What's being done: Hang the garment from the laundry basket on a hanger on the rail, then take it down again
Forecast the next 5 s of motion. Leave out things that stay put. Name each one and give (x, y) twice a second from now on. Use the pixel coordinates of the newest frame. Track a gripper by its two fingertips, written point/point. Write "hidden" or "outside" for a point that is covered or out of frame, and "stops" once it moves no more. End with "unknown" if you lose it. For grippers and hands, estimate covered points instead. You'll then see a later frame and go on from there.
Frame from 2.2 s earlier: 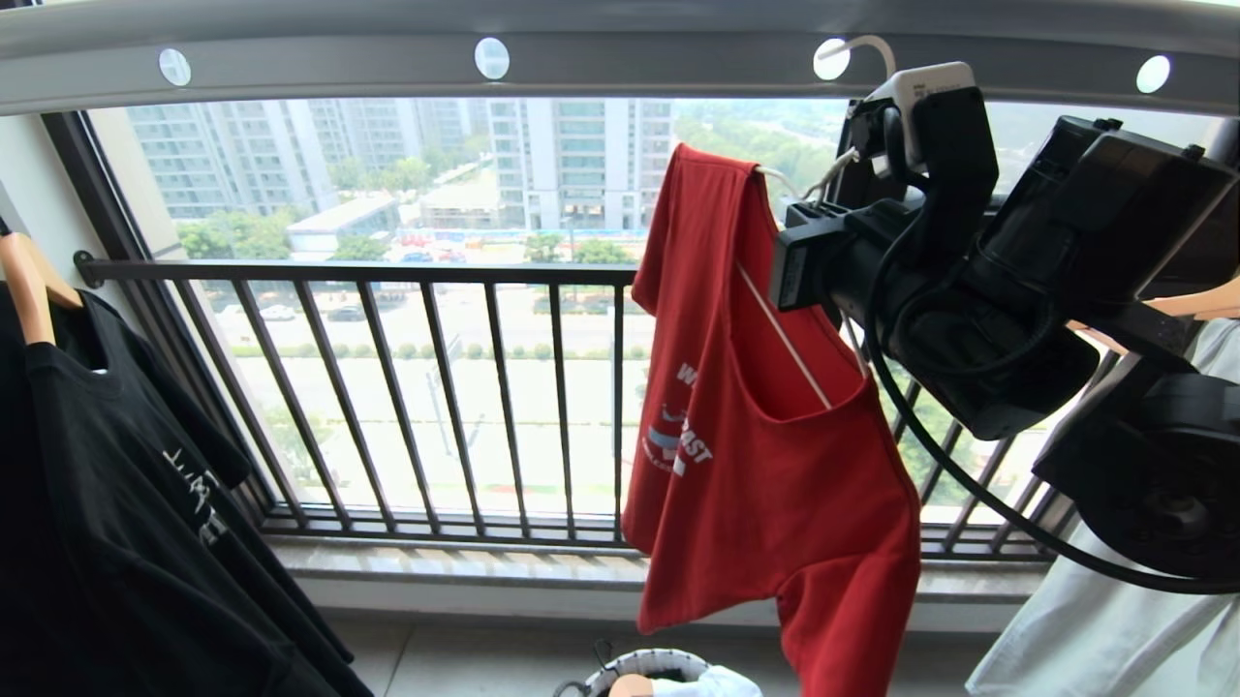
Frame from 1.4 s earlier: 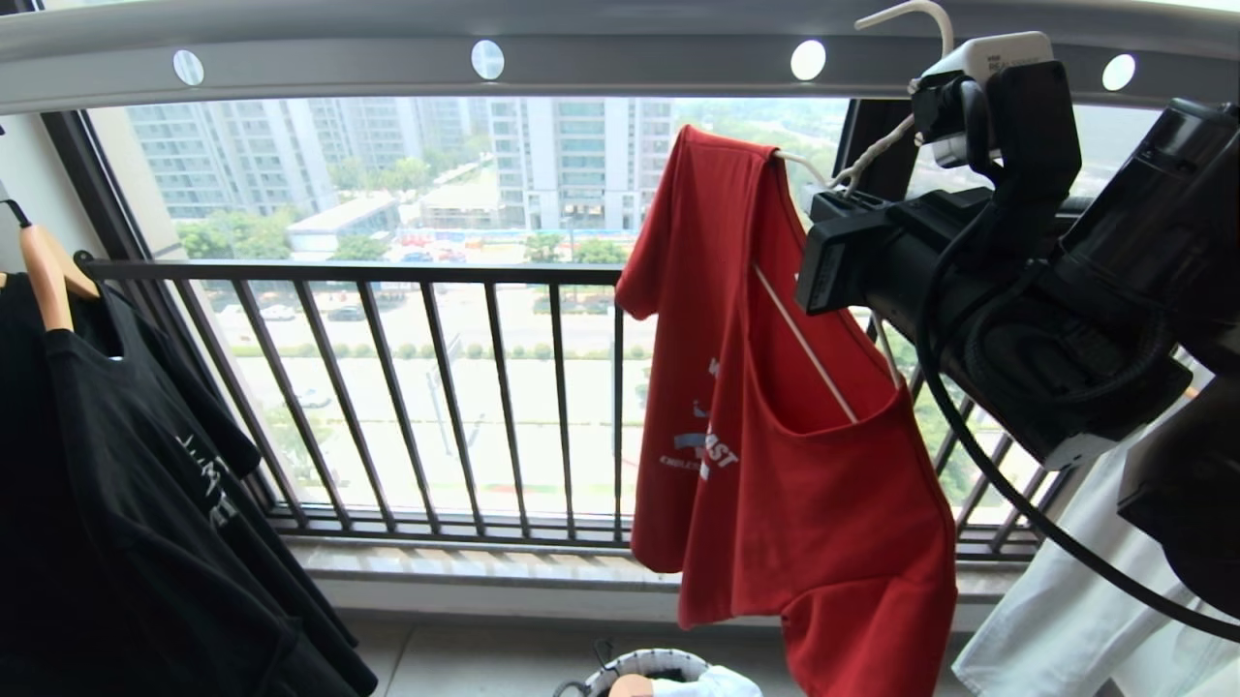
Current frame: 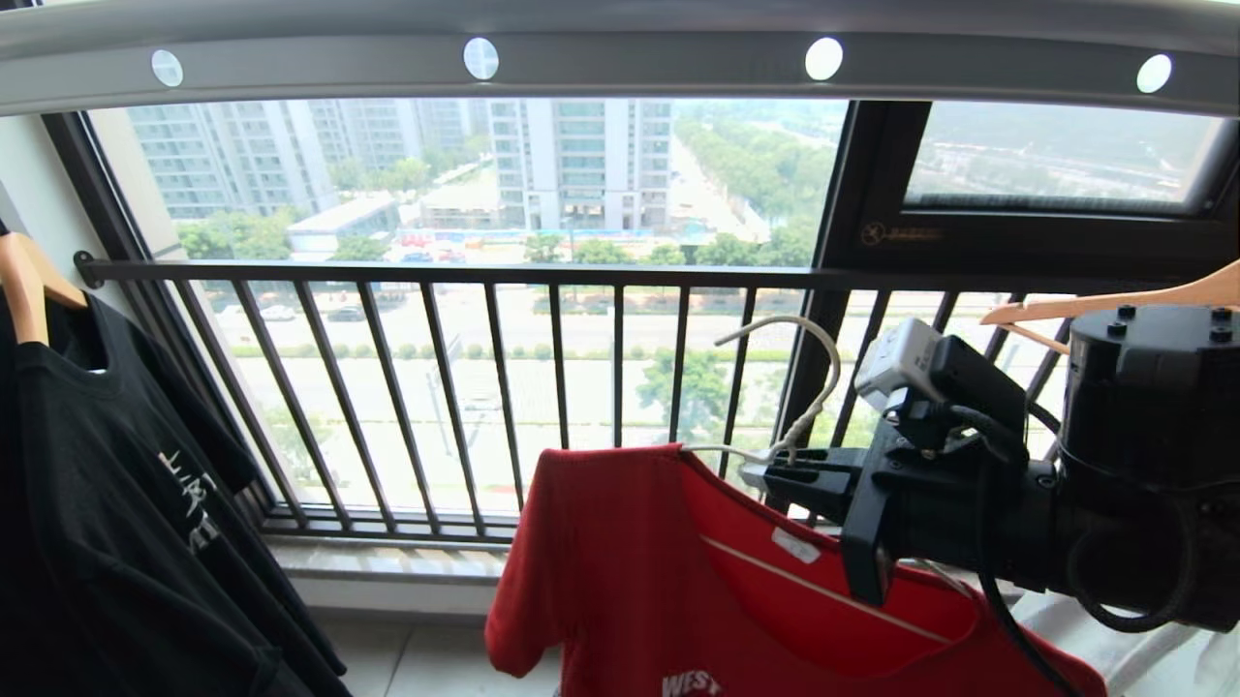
red printed T-shirt: (756, 610) (759, 606) (757, 599) (753, 596) (743, 583) (752, 571) (759, 566) stops
white wire hanger: (802, 500) (785, 497) (779, 488) (776, 484) (770, 462) (755, 438) stops
robot's left gripper: outside outside outside outside (50, 581)/(53, 582) (484, 450)/(486, 451) (591, 495)/(609, 502) (599, 451)/(673, 472) (562, 417)/(659, 441) (574, 403)/(680, 423) (556, 399)/(664, 421)
robot's right gripper: (747, 467)/(750, 461) (727, 465)/(730, 460) (729, 456)/(731, 450) (728, 456)/(730, 451) (721, 436)/(724, 432) (711, 404)/(714, 400) stops

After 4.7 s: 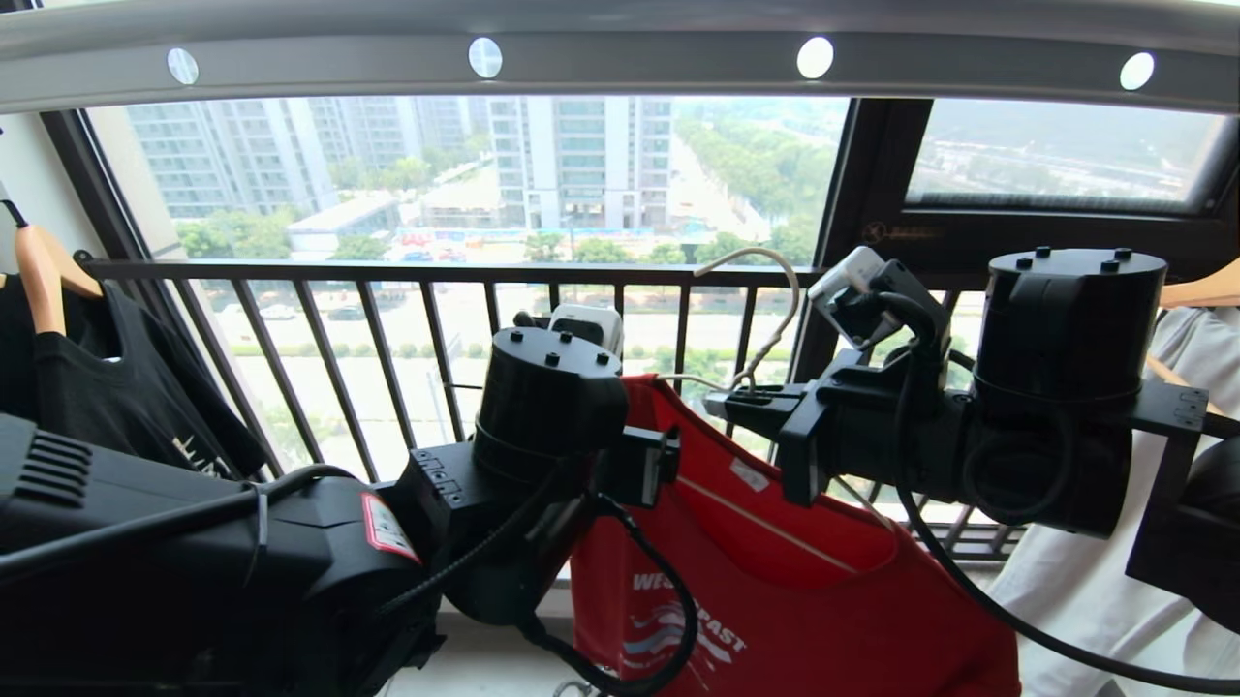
red printed T-shirt: (767, 565) (764, 565) (771, 562) (766, 559) (761, 556) (754, 553) (727, 546) stops
white wire hanger: (750, 430) (750, 429) (758, 420) (757, 418) (756, 415) (755, 412) (752, 409) stops
robot's left gripper: (574, 406)/(681, 427) (545, 393)/(653, 415) (526, 387)/(633, 408) (538, 386)/(614, 400) (573, 389)/(577, 390) (539, 363)/(543, 363) (494, 349)/(497, 349) (515, 366)/(518, 366) (496, 359)/(499, 358) (499, 347)/(500, 345) (513, 348)/(515, 347)
robot's right gripper: (710, 399)/(713, 396) (711, 397)/(714, 394) (719, 387)/(723, 384) (721, 386)/(725, 382) stops

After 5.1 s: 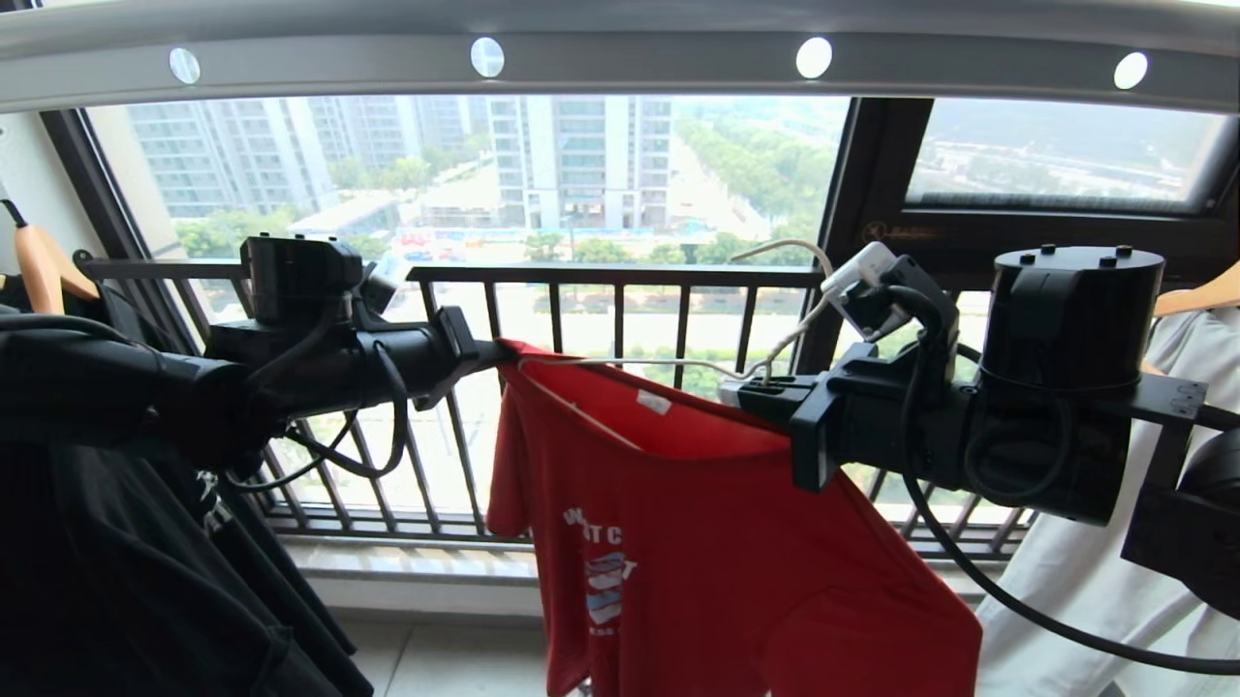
red printed T-shirt: (721, 542) (728, 546) (741, 550) (753, 549) (747, 545) (753, 543) (769, 546) (766, 552) (774, 568) (757, 576) (772, 577)
white wire hanger: (746, 409) (748, 405) (753, 400) (756, 387) (738, 381) (724, 377) (728, 375) (730, 393) (734, 421) (752, 433) (756, 434)
robot's left gripper: (514, 350)/(516, 349) (518, 367)/(520, 366) (541, 390)/(543, 389) (566, 426)/(568, 425) (597, 442)/(599, 441) (636, 482)/(638, 482) (657, 549)/(660, 549) (655, 554)/(659, 555) (619, 490)/(622, 490) (608, 484)/(611, 484) (619, 486)/(622, 487)
robot's right gripper: (731, 388)/(734, 384) (733, 384)/(736, 381) (731, 379)/(734, 376) (729, 358)/(733, 356) (721, 317)/(725, 315) (703, 324)/(707, 323) (693, 303)/(697, 303) (692, 318)/(696, 317) (692, 367)/(695, 365) (748, 379)/(752, 376) (767, 395)/(770, 392)

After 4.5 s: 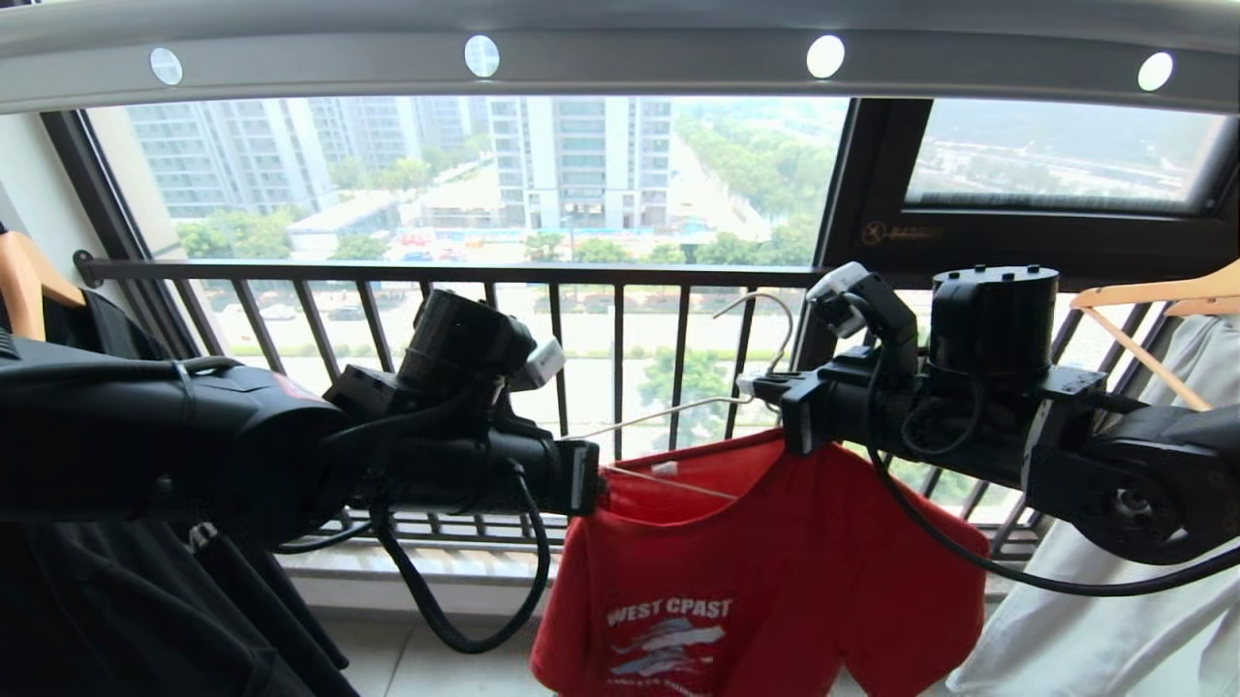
red printed T-shirt: (756, 577) (773, 577) (790, 577) (808, 577) (816, 573) (800, 568) (756, 564) (745, 560) (765, 558) (768, 558) (748, 558)
white wire hanger: (754, 434) (756, 435) (759, 435) (742, 434) (744, 427) (750, 417) (751, 406) (751, 403) (759, 403) stops
robot's left gripper: (607, 483)/(611, 483) (621, 488)/(624, 489) (645, 518)/(648, 519) (682, 540)/(686, 541) (693, 567)/(696, 568) (633, 535)/(637, 536) (538, 501)/(542, 501) (502, 516)/(505, 517) (566, 544)/(569, 544) (543, 511)/(546, 511) (543, 459)/(546, 458)
robot's right gripper: (752, 380)/(755, 377) (767, 395)/(770, 392) (749, 384)/(752, 382) (715, 373)/(719, 372) (709, 371)/(713, 369) (727, 356)/(731, 355) (742, 347)/(746, 346) (749, 353)/(753, 351) (748, 346)/(752, 344) (747, 351)/(751, 349) (749, 357)/(752, 355)

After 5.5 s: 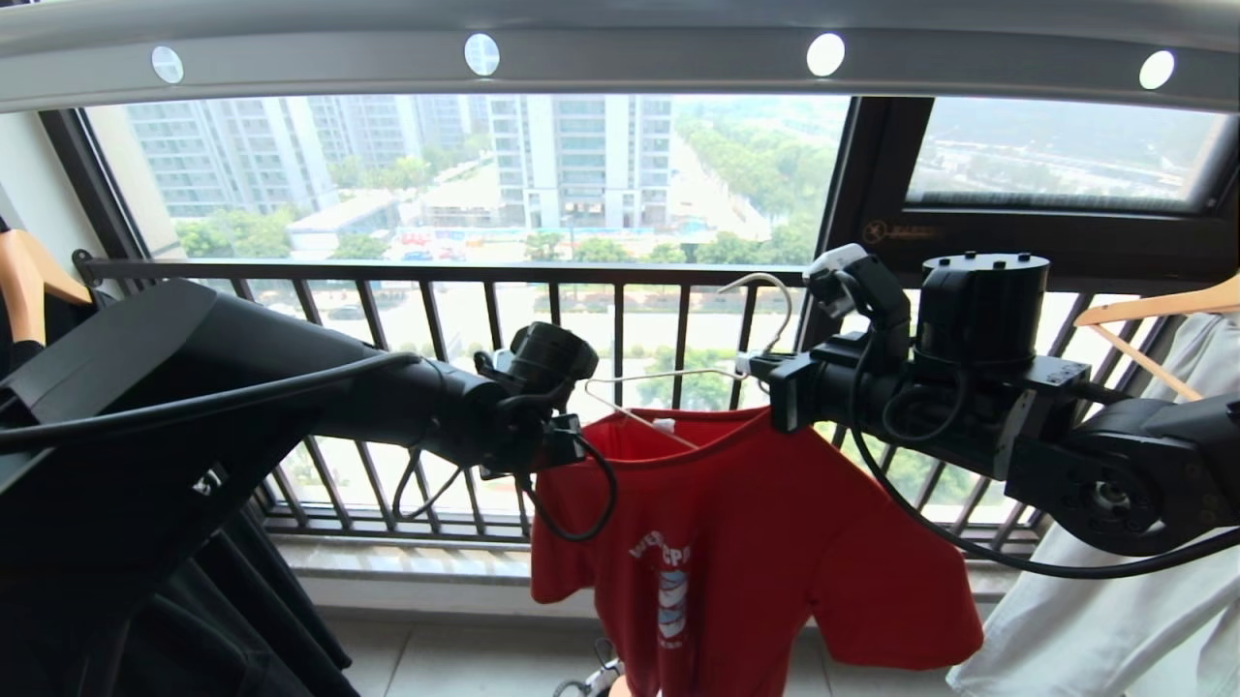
red printed T-shirt: (748, 554) (738, 552) (720, 550) (704, 553) (700, 564) (689, 569) (677, 575) (667, 586) (648, 601) (596, 588) (610, 594)
white wire hanger: (761, 405) (757, 403) (742, 404) (720, 418) (699, 433) (682, 439) (674, 425) (669, 410) (675, 396) (691, 385) (707, 397)
robot's left gripper: (545, 449)/(548, 449) (543, 438)/(545, 437) (532, 417)/(534, 416) (534, 403)/(536, 401) (540, 395)/(542, 393) (540, 402)/(542, 401) (544, 400)/(546, 398) (572, 416)/(574, 415) (590, 433)/(592, 432) (612, 443)/(614, 441) (614, 443)/(616, 442)
robot's right gripper: (749, 357)/(753, 355) (750, 354)/(754, 352) (752, 353)/(756, 351) (727, 379)/(731, 377) (711, 396)/(715, 394) (711, 394)/(715, 392) (701, 362)/(705, 361) (693, 357)/(697, 356) (700, 338)/(704, 337) (712, 311)/(716, 311) (724, 331)/(728, 330)

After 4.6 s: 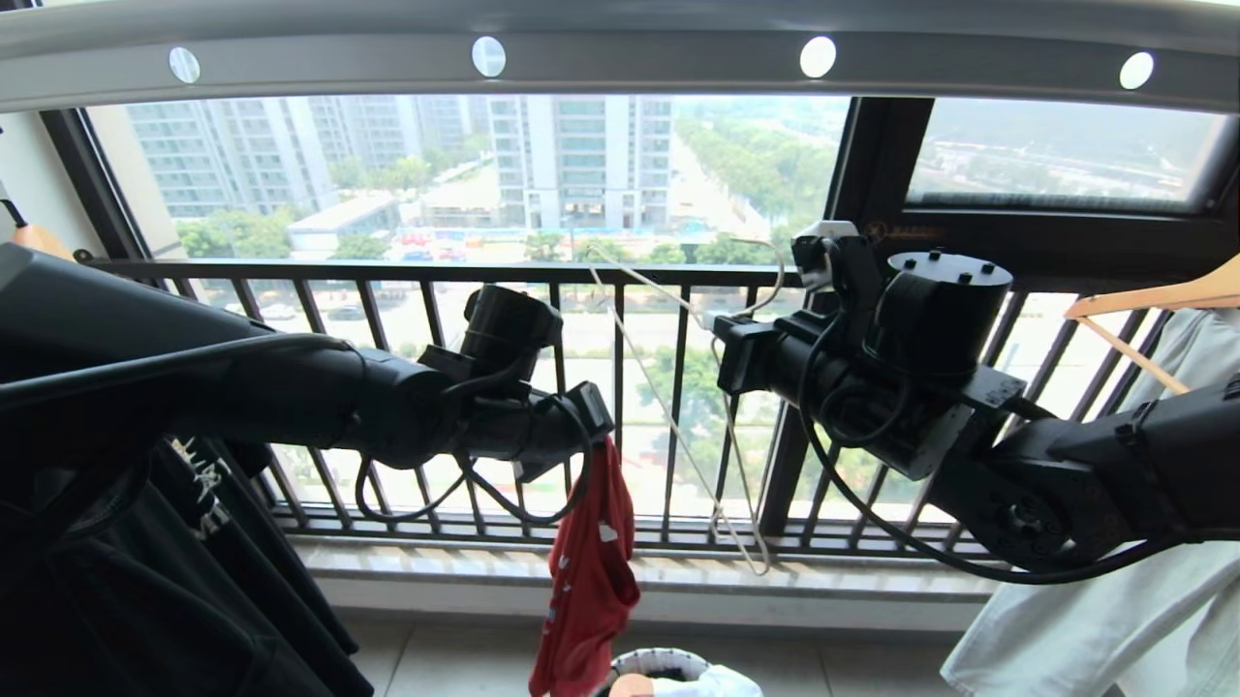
red printed T-shirt: (589, 585) (616, 597) (618, 611) (608, 631) (618, 652) (617, 667) (616, 682) stops
white wire hanger: (692, 387) (711, 399) (726, 406) (732, 401) (735, 397) (735, 398) (736, 399) (736, 399) (737, 404) (750, 426) (798, 436)
robot's left gripper: (612, 440)/(614, 439) (615, 446)/(618, 445) (608, 480)/(611, 479) (614, 522)/(617, 521) (620, 549)/(623, 549) (621, 550)/(623, 550) (609, 550)/(637, 548) (594, 549)/(653, 545) (619, 546)/(628, 545) (623, 521)/(626, 521) (610, 455)/(613, 455)
robot's right gripper: (711, 316)/(715, 315) (727, 333)/(731, 332) (734, 336)/(738, 335) (739, 329)/(743, 328) (744, 324)/(748, 322) (745, 325)/(749, 323) (745, 325)/(749, 323) (745, 325)/(749, 323) (745, 328)/(749, 326) (744, 349)/(748, 347) (790, 361)/(794, 359)

